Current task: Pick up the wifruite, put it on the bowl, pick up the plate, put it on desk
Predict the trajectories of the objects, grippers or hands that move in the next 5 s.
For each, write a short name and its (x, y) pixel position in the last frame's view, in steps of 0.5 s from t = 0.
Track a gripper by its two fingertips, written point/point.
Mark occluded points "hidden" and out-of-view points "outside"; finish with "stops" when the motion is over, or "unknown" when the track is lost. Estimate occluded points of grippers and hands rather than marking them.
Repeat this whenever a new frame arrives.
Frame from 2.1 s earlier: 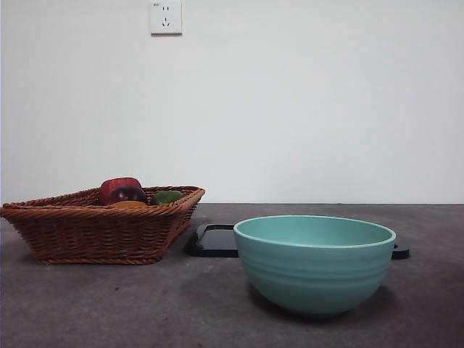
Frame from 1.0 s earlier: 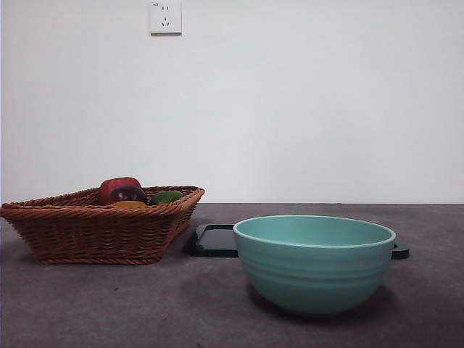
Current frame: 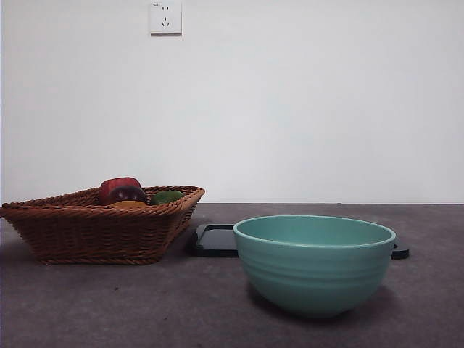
left gripper: outside outside outside outside outside outside outside (62, 124)/(131, 62) (77, 156)/(146, 131) (91, 204)/(154, 198) (92, 228)/(155, 224)

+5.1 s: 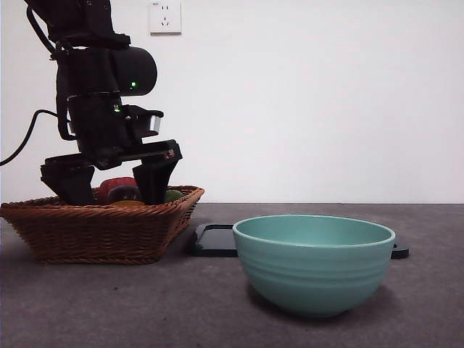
orange fruit: (128, 221) (119, 221) (122, 174) (167, 103) (281, 108) (310, 215) (310, 245) (309, 253) (312, 264) (315, 267) (315, 267)
left gripper: (91, 230)/(154, 225) (93, 232)/(139, 230) (97, 185)/(145, 185) (142, 127)/(202, 114) (252, 141)/(323, 121) (277, 235)/(351, 238) (274, 264)/(350, 268) (268, 268)/(354, 272) (268, 231)/(366, 233) outside outside

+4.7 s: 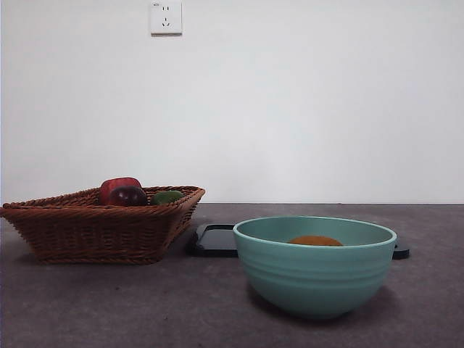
teal bowl: (315, 265) (315, 265) (315, 265) (315, 265) (315, 265) (315, 265) (315, 265) (315, 265) (315, 265) (316, 265) (284, 183)
right gripper: outside outside outside outside outside outside (345, 84)/(424, 139) (350, 174)/(429, 208) (352, 249)/(406, 259) (364, 256)/(377, 257) (327, 174)/(335, 176)

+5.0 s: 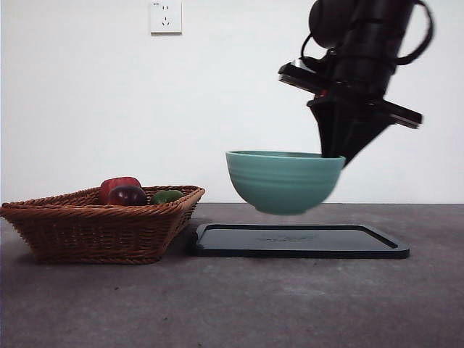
teal bowl: (285, 181) (269, 215) (274, 218) stops
left gripper: outside outside outside outside outside outside outside outside outside (227, 93)/(310, 61) (245, 159)/(314, 148)
right gripper: (328, 173)/(336, 174) (304, 207)/(311, 208) (312, 131)/(352, 136) (337, 23)/(400, 33) outside outside outside outside outside outside outside

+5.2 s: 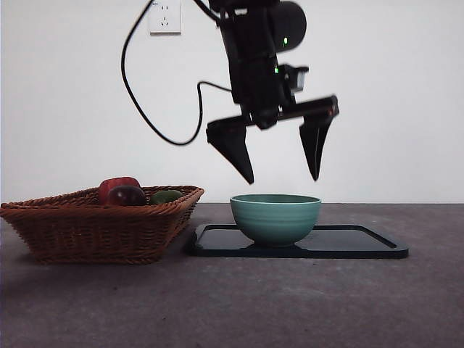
orange fruit: hidden hidden hidden hidden (272, 163) (251, 94) (156, 54) (76, 105) (94, 167) (101, 208) (107, 223)
left gripper: (252, 183)/(315, 181) (252, 210)/(314, 213) (255, 212)/(315, 215) (258, 223)/(299, 225) (254, 172)/(297, 180) (230, 94)/(279, 101) (134, 53)/(186, 66) (53, 105)/(111, 118) (71, 171)/(124, 177) (78, 214)/(129, 217) (80, 218)/(142, 220)

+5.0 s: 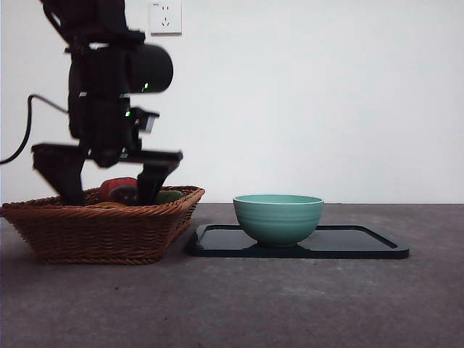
teal bowl: (278, 220) (278, 220) (278, 220) (278, 220) (278, 220) (278, 220) (278, 220) (278, 220) (278, 220) (281, 204) (285, 184)
left gripper: (80, 217)/(143, 220) (73, 100)/(145, 94) outside outside outside outside outside outside outside outside outside
right gripper: outside outside outside outside outside outside outside (279, 110)/(347, 129) (295, 204)/(354, 211) (309, 202)/(326, 205) (318, 180)/(325, 181)

